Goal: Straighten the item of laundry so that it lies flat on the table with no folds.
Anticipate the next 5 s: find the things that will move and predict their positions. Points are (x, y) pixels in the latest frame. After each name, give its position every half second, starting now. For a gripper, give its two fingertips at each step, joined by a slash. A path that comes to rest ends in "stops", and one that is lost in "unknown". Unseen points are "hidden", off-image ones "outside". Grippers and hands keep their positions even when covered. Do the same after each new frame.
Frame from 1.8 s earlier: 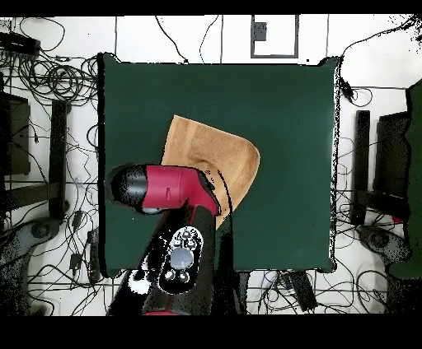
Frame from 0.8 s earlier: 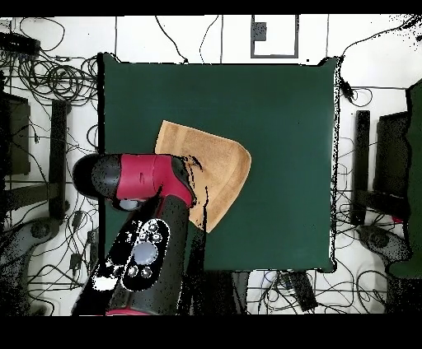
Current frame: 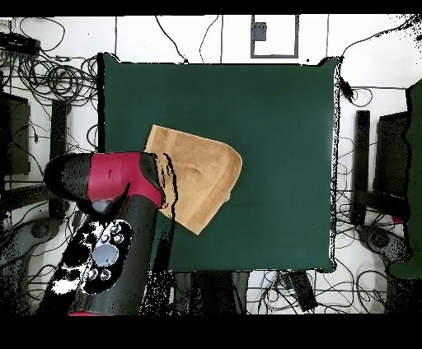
tan towel: (187, 177) (176, 180) (176, 183) stops
black two-finger gripper: (134, 197)/(136, 202) (132, 204)/(133, 209) (142, 213)/(142, 218) (156, 213)/(156, 217) (165, 215)/(165, 220) (169, 216)/(169, 221) (168, 215)/(168, 220) (162, 208)/(166, 220) (158, 202)/(164, 219) (151, 194)/(158, 212) (139, 182)/(148, 199)

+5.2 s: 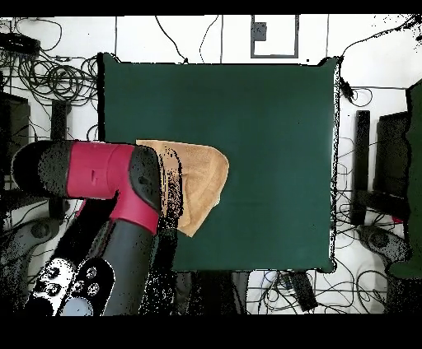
black two-finger gripper: (134, 176)/(142, 194) (126, 168)/(134, 186) (130, 165)/(139, 184) (139, 166)/(148, 184) (147, 166)/(155, 184) (156, 167)/(165, 185) (169, 168)/(178, 185) (179, 171)/(187, 186) (175, 175)/(184, 190) (176, 176)/(186, 190) (188, 175)/(199, 188)

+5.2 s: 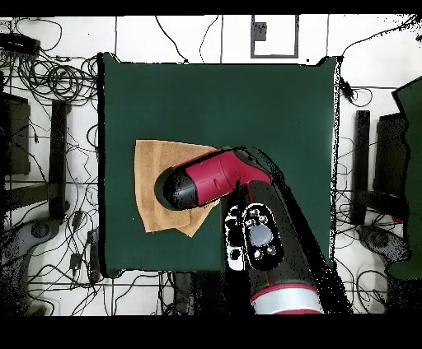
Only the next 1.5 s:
black two-finger gripper: (193, 174)/(204, 188) (201, 172)/(212, 184) (202, 174)/(214, 186) (200, 180)/(208, 194)

